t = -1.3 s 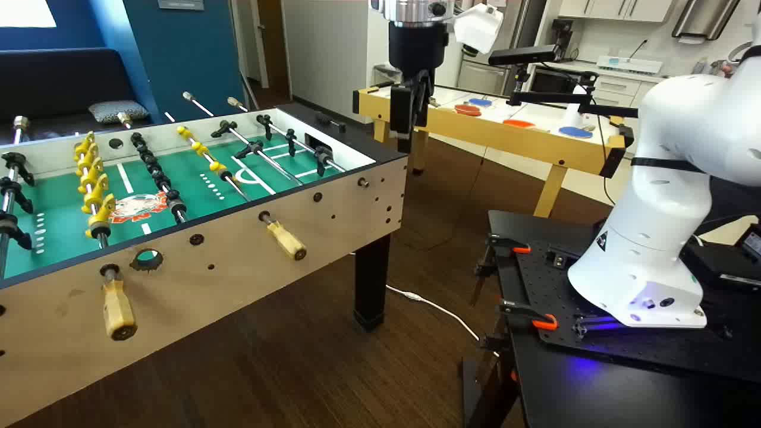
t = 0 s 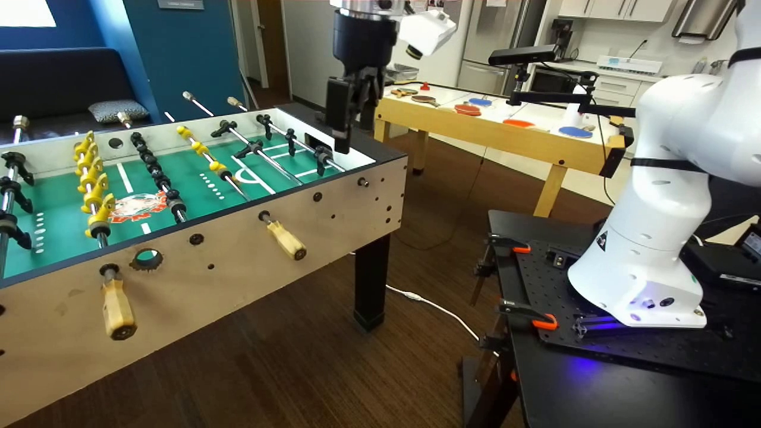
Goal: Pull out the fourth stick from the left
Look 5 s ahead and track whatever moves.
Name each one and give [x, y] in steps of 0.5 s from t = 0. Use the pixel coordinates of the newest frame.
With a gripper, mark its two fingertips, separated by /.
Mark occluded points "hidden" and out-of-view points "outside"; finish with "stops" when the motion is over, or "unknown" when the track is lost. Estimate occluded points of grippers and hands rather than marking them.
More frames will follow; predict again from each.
gripper: [363, 129]/[342, 150] [285, 164]/[246, 182] [270, 178]/[227, 197] [240, 203]/[189, 219] [216, 225]/[159, 240] [179, 254]/[114, 265] [170, 269]/[105, 282] [167, 264]/[106, 274] [165, 267]/[104, 277] [172, 275]/[114, 287] [173, 285]/[114, 296]

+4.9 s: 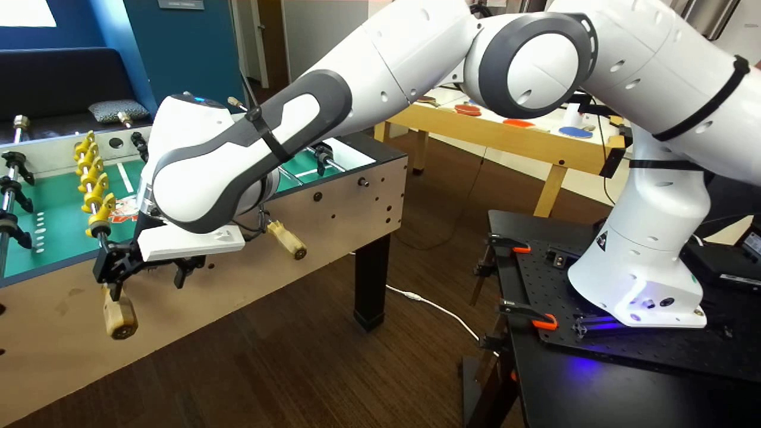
foosball rod with yellow players and wooden handle: [102, 238] [102, 238] [102, 238] [102, 239] [100, 243] [98, 251] [100, 259] [105, 267] [110, 276] stops
gripper: [176, 284]/[118, 295] [165, 290]/[105, 298] [145, 302]/[105, 307] [132, 305]/[105, 308] [130, 311]/[102, 315] [127, 323]/[98, 327] [131, 338]/[101, 344] [139, 364]/[107, 373] [144, 422]/outside [46, 412]/outside [79, 230]/outside

